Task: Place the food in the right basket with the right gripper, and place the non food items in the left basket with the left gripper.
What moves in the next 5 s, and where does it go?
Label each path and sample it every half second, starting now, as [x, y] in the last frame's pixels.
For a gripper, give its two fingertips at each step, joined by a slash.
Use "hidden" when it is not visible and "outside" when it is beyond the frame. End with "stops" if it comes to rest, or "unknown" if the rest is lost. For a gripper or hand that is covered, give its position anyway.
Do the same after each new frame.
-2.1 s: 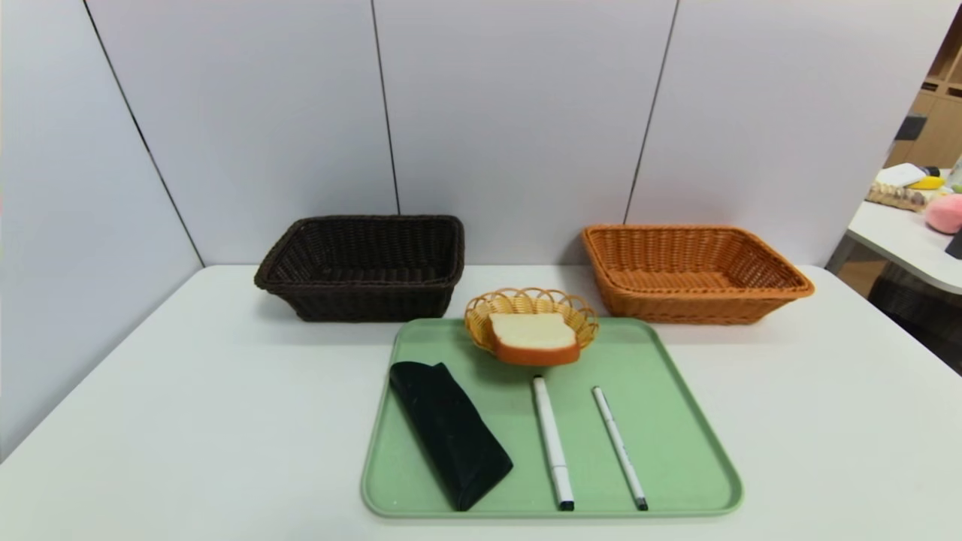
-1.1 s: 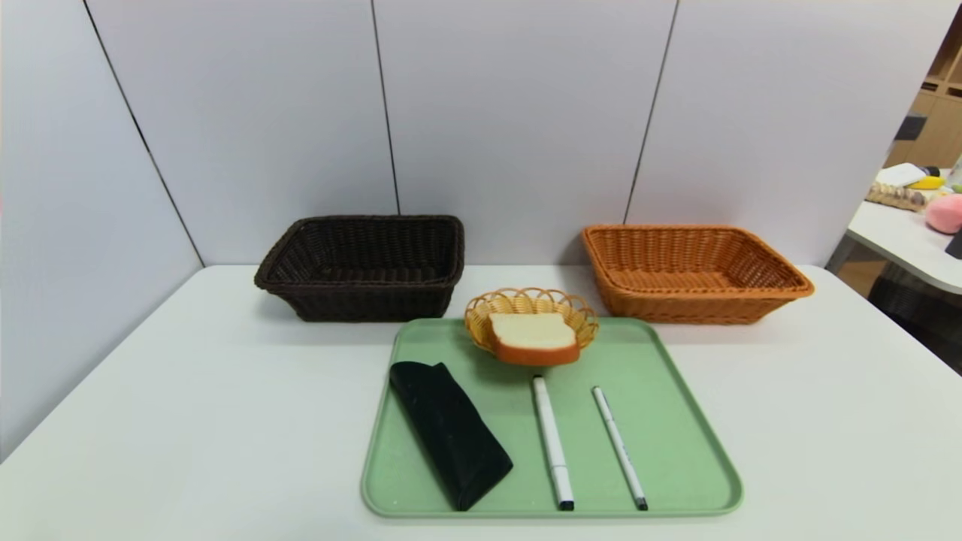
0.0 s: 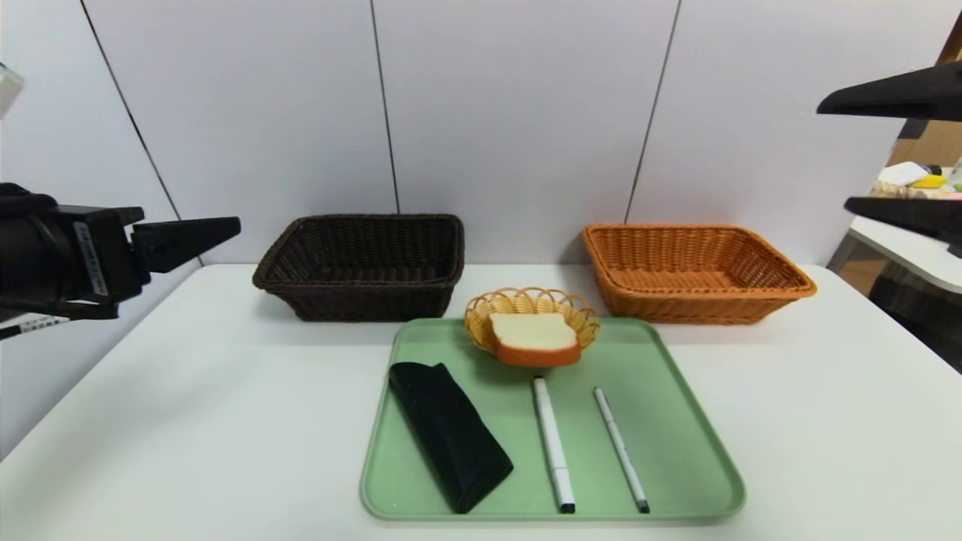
slice of bread: [534, 338] [534, 338] [534, 338] [534, 338] [534, 338] [534, 338] [534, 338] [534, 334] [535, 322] [536, 309] [559, 283]
left gripper: [240, 225]/[143, 213] [269, 299]/[175, 281] [280, 314]/[189, 299] [285, 324]/[197, 308] [284, 330]/[196, 313] [283, 334]/[195, 318] [282, 336]/[194, 319] [278, 337]/[190, 319] [267, 332]/[177, 317] [256, 327]/[163, 315] [256, 328]/[162, 314]
right gripper: [818, 108]/[845, 204] [712, 189]/[726, 309] [647, 242]/[656, 356] [593, 274]/[602, 379] [572, 284]/[577, 382] [553, 291]/[556, 383] [542, 295]/[545, 379] [540, 299]/[544, 368] [547, 301]/[551, 346] [553, 302]/[559, 324] [594, 274]/[604, 301]

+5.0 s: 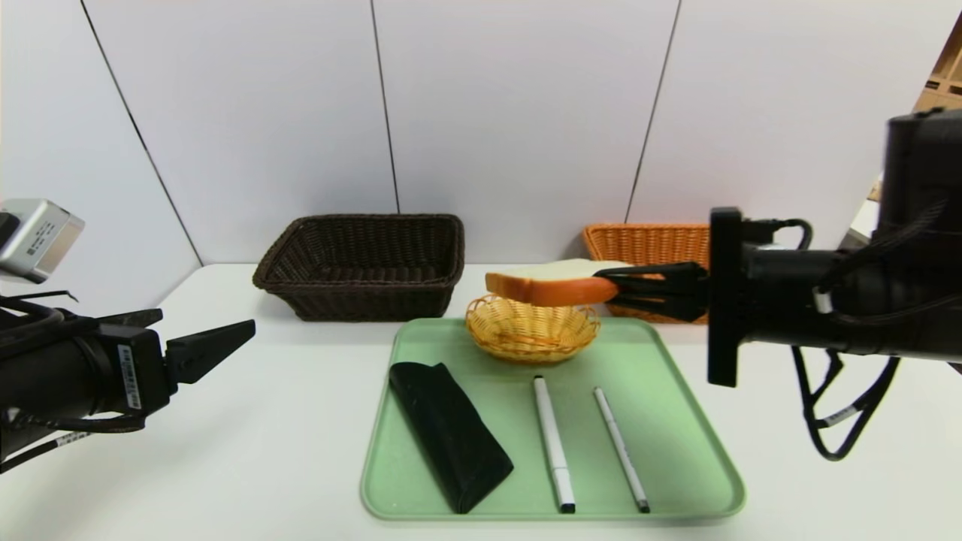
slice of bread: [559, 283] [718, 186] [744, 199] [727, 235] [721, 255] [718, 271] [718, 280] [719, 281] [719, 281] [719, 281] hidden
left gripper: [256, 328]/[162, 314] [283, 334]/[195, 315] [294, 334]/[207, 313] [292, 336]/[205, 315] [292, 338]/[205, 317] [292, 340]/[206, 319] [293, 341]/[206, 319] [293, 341]/[206, 319] [293, 343]/[206, 320] [292, 346]/[206, 322] [287, 349]/[201, 325]
right gripper: [594, 274]/[604, 301] [762, 172]/[771, 199] [769, 183]/[777, 201] [739, 216]/[745, 230] [732, 211]/[739, 241] [731, 196]/[740, 247] [745, 145]/[757, 225] [760, 104]/[796, 204] [747, 167]/[813, 236] [712, 287]/[801, 298] [671, 352]/[769, 346]

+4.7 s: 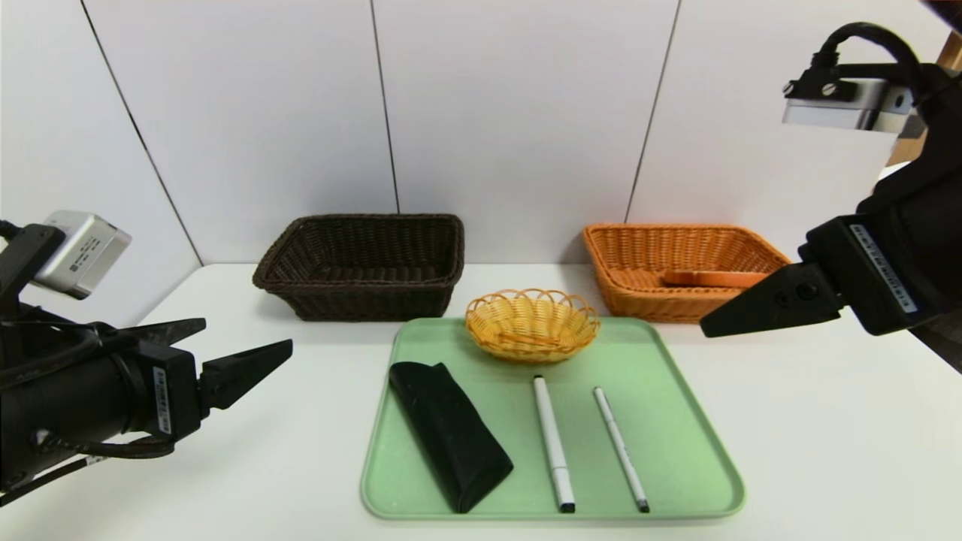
left gripper: [292, 347]/[206, 323] [285, 350]/[198, 325] [279, 352]/[191, 328] [273, 352]/[184, 328] [271, 352]/[183, 328] [273, 354]/[185, 329] [274, 355]/[187, 331] [276, 356]/[187, 331] stops
right gripper: [700, 326]/[797, 319] [656, 365]/[755, 360] [611, 404]/[712, 402] [585, 431]/[685, 430] [578, 440]/[674, 439] [574, 444]/[668, 444] [573, 447]/[666, 447] [573, 449]/[665, 447] [571, 449]/[663, 446] [570, 445]/[659, 442] [589, 444]/[642, 442]

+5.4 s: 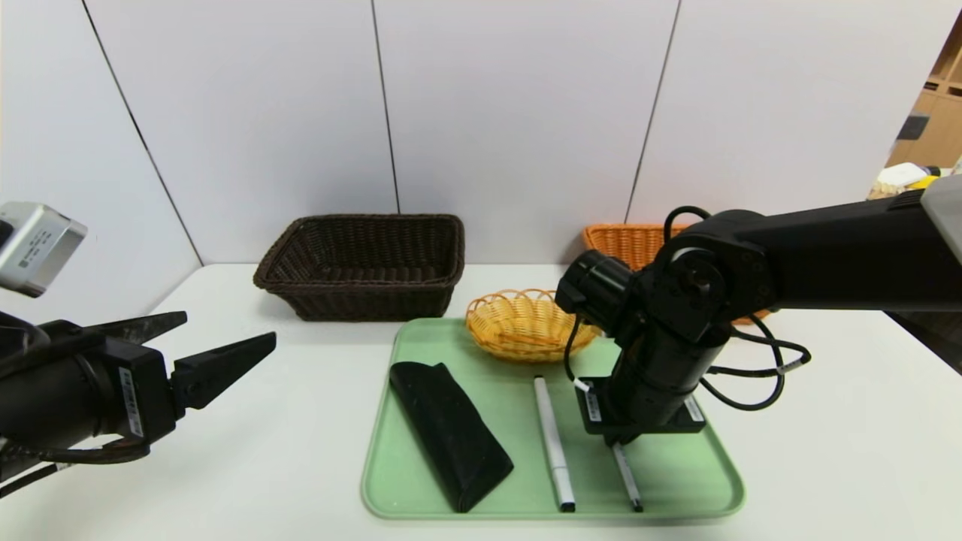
thin white pen: [616, 448] [618, 447] [625, 442] [620, 387] [558, 238] [488, 127] [454, 128] [439, 179] [436, 216] [428, 252] hidden
left gripper: [275, 340]/[186, 317] [266, 321]/[176, 301] [269, 332]/[179, 310] [270, 343]/[181, 320] [269, 358]/[180, 334] [260, 379]/[169, 355] [248, 396]/[153, 370] [245, 394]/[149, 368] [244, 395]/[148, 370] [239, 396]/[143, 372] [242, 389]/[145, 364]
right gripper: [609, 443]/[622, 442] [611, 444]/[624, 443] [618, 431]/[631, 431] [612, 376]/[626, 377] [553, 230]/[564, 233] [485, 120]/[494, 124] [449, 128]/[458, 131] [434, 180]/[442, 183] [431, 213]/[442, 217] [419, 213]/[456, 224] [416, 180]/[477, 197]

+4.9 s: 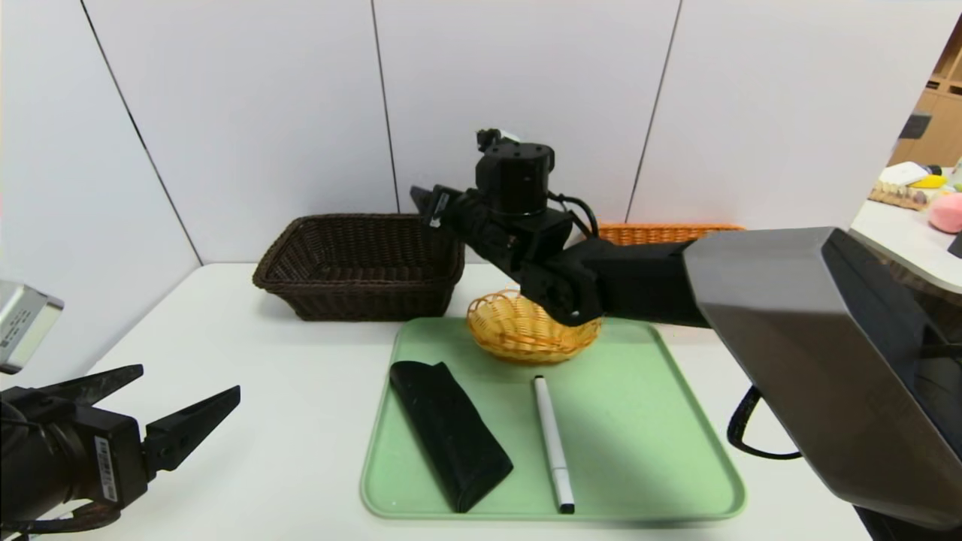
left gripper: [240, 394]/[143, 370] [255, 356]/[158, 323] [346, 341]/[253, 310] [437, 357]/[349, 326] [473, 368]/[382, 344] [484, 373]/[387, 362] [502, 372]/[397, 377] [499, 391]/[386, 404] [498, 397]/[377, 415] [501, 400]/[383, 419] [498, 404]/[381, 423]
right gripper: [412, 192]/[472, 210] [440, 98]/[509, 112] [583, 156]/[652, 160] [729, 270]/[807, 266] [771, 330]/[855, 319] [809, 349]/[897, 335] [831, 358]/[920, 343] [847, 364]/[938, 349] [863, 370]/[954, 355] [876, 376]/[960, 361] [880, 376]/[960, 361]

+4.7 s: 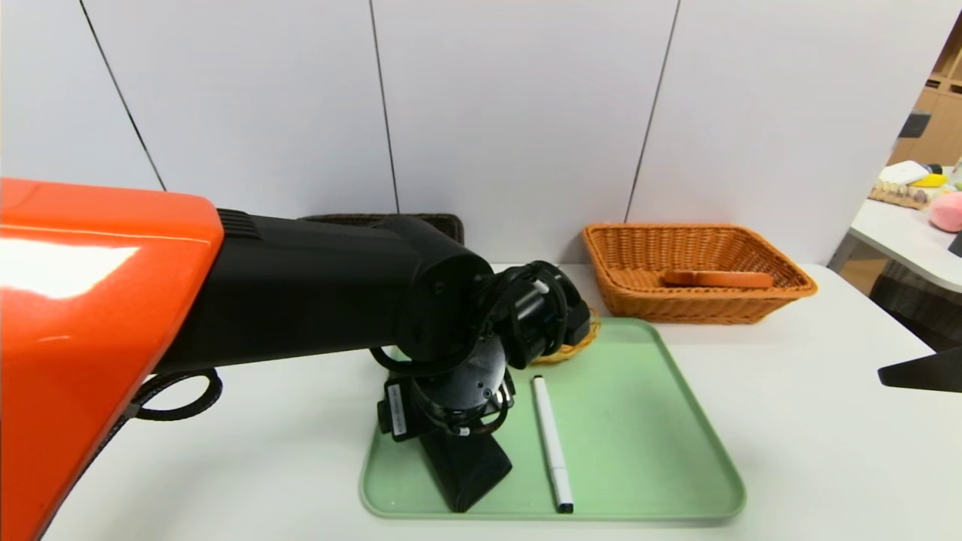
black glasses pouch: [449, 434] [449, 434] [449, 434] [449, 434] [446, 431] [442, 428] [437, 423] [430, 408] [415, 387] [394, 364] [371, 238]
left gripper: [499, 403]/[382, 421] [497, 405]/[381, 425] [496, 408]/[382, 428] [496, 409]/[385, 428] [478, 413]/[404, 426] [457, 417]/[422, 423] [448, 412]/[422, 416] [441, 395]/[415, 399] [427, 370]/[401, 373] [407, 342]/[380, 343] [386, 220]/[363, 218]
right gripper: [879, 376]/[960, 361] [881, 376]/[960, 361] [880, 376]/[960, 361] [879, 376]/[960, 361] [880, 376]/[960, 361] [881, 378]/[960, 363] [882, 381]/[960, 366] [882, 386]/[960, 371] [882, 393]/[960, 378] [882, 401]/[960, 386] [889, 412]/[960, 397]

